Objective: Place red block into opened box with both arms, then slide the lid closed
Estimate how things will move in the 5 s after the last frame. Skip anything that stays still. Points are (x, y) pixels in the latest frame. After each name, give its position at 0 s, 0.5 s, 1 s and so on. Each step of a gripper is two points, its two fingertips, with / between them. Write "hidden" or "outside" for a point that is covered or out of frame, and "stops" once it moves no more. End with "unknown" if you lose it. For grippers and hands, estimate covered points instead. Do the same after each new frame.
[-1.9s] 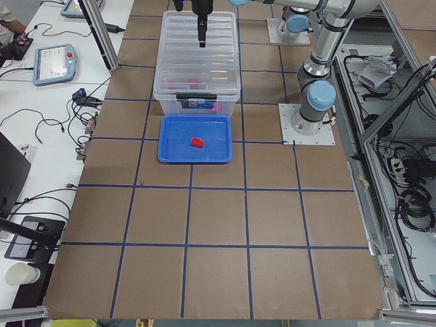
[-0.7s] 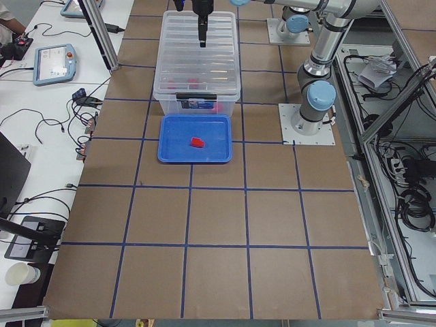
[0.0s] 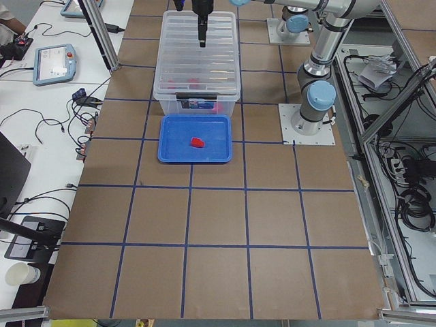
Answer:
clear ribbed plastic lid: (198, 53) (198, 53) (198, 53) (198, 52) (198, 50) (199, 42) (199, 33) (199, 30) (199, 27) (199, 24) (199, 23)
robot's left gripper: (203, 48)/(204, 34) (203, 50)/(204, 36) (203, 50)/(204, 36) (202, 48)/(203, 34) (202, 49)/(203, 35) (202, 50)/(203, 36) (202, 50)/(203, 36) (200, 50)/(201, 36) (201, 50)/(202, 36) (201, 50)/(202, 36) (201, 57)/(202, 43)
robot's right gripper: outside (197, 8)/outside (196, 13)/(199, 5) (196, 16)/(199, 8) (195, 15)/(197, 7) (194, 9)/outside (193, 2)/outside outside outside stops

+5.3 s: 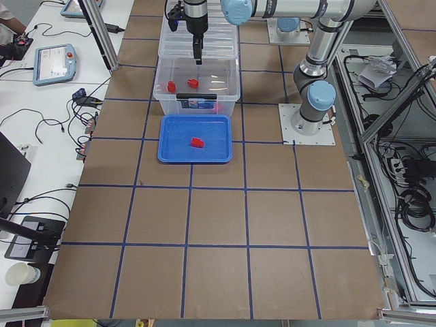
red block: (198, 142) (198, 142) (198, 142) (198, 142) (198, 142) (198, 142) (197, 141) (195, 139) (192, 114) (194, 99) (197, 91)
robot's left gripper: (199, 65)/(201, 50) (199, 74)/(202, 58) (197, 84)/(200, 69) (190, 122)/(195, 107) (192, 142)/(199, 127) (194, 149)/(200, 134) (194, 150)/(198, 140) (192, 145)/(195, 140) (188, 122)/(191, 116) (191, 88)/(192, 83) (196, 82)/(196, 77)

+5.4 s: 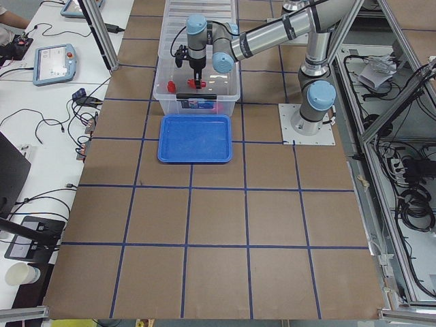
robot's left gripper: (198, 89)/(199, 84) (198, 93)/(198, 88) (198, 97)/(199, 92) (197, 99)/(197, 93) (193, 92)/(194, 83) (192, 80)/(193, 69) (194, 59)/(196, 46) (196, 53)/(197, 39) stops

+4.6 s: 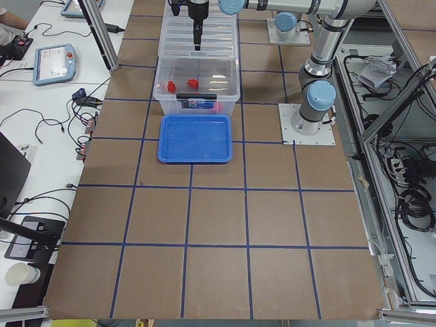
clear ribbed plastic lid: (199, 23) (199, 29) (199, 34) (199, 40) (198, 47) (198, 50) stops
robot's right gripper: outside outside outside (194, 3)/outside (193, 9)/outside (192, 11)/(196, 2) (192, 11)/(196, 2) (192, 2)/outside outside outside outside

